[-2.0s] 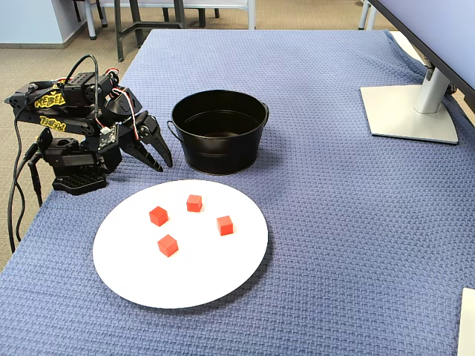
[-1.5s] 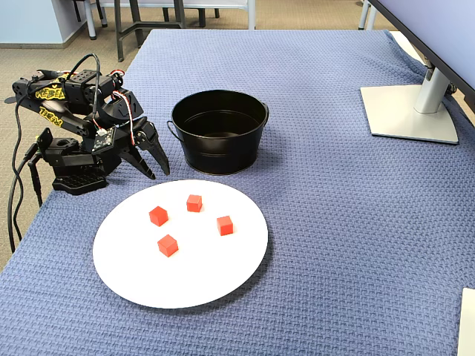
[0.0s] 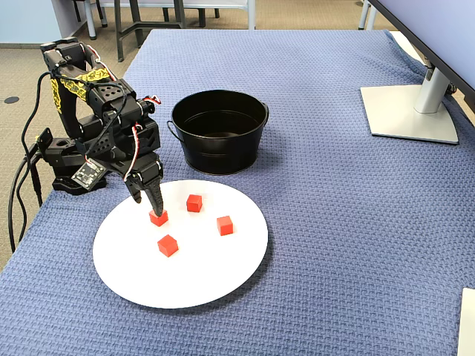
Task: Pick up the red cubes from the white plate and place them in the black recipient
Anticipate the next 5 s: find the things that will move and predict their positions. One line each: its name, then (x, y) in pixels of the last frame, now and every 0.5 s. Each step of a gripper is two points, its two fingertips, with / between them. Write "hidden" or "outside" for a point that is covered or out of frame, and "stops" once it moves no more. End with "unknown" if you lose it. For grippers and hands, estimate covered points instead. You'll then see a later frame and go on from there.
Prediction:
red cube: (158, 216) (158, 216) (158, 216) (158, 215) (157, 213) (172, 172) (217, 123) (222, 129) (218, 131) stops
gripper: (142, 206)/(154, 214) (146, 209)/(158, 216) (152, 218)/(165, 225) (154, 219)/(167, 226) (157, 217)/(159, 218) (170, 171)/(172, 171) (221, 118)/(224, 117) (214, 126)/(236, 119) (193, 192)/(216, 190) (188, 203)/(211, 203) (181, 203)/(203, 204)

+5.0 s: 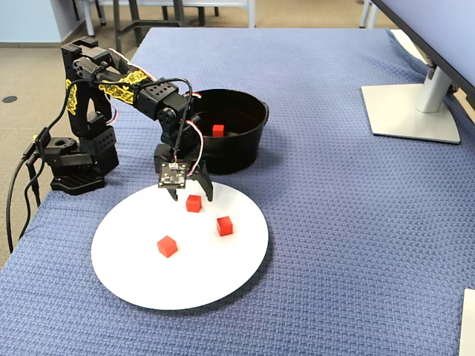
red cube: (194, 203) (194, 203) (200, 173) (206, 143) (212, 121) (216, 128) (221, 136) stops
gripper: (181, 203)/(203, 204) (187, 205)/(204, 205) (187, 207)/(193, 207) (189, 183)/(192, 182) (213, 115)/(216, 114) (209, 125)/(233, 117) (162, 208)/(174, 215) (158, 224)/(167, 233) (162, 238)/(171, 247) (162, 244)/(173, 253) (163, 247)/(175, 254)

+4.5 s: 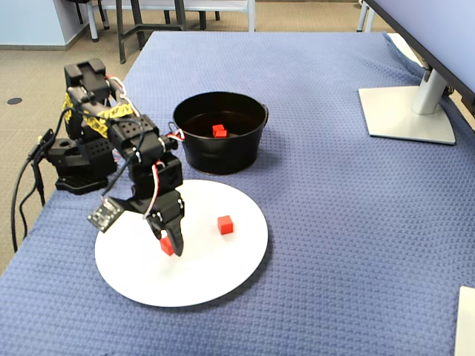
red cube: (170, 244) (169, 244) (168, 244) (179, 187) (211, 120) hidden hidden hidden hidden hidden hidden
red cube: (225, 225) (225, 225) (225, 225) (225, 225) (225, 225) (225, 225) (225, 225) (225, 226) (226, 226) (226, 226) (224, 211)
gripper: (162, 244)/(173, 253) (163, 247)/(175, 254) (163, 246)/(165, 247) (167, 207)/(169, 208) (213, 112)/(215, 111) (211, 126)/(231, 122) (193, 204)/(222, 202) (213, 220)/(241, 216) (223, 222)/(249, 215) (221, 228)/(245, 222) (221, 233)/(235, 229)

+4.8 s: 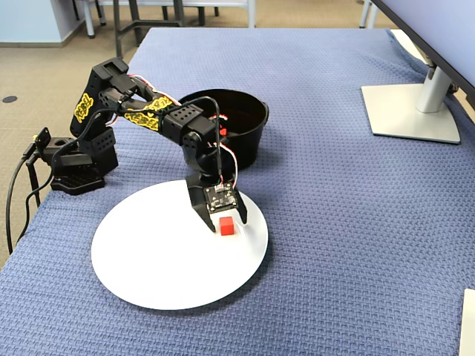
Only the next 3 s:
red cube: (226, 226) (221, 189) (215, 152) (209, 115) hidden hidden hidden
gripper: (221, 233)/(239, 228) (221, 233)/(226, 232) (219, 208)/(222, 208) (210, 123)/(213, 122) (208, 107)/(222, 97) (175, 149)/(182, 145) (166, 167)/(167, 167)

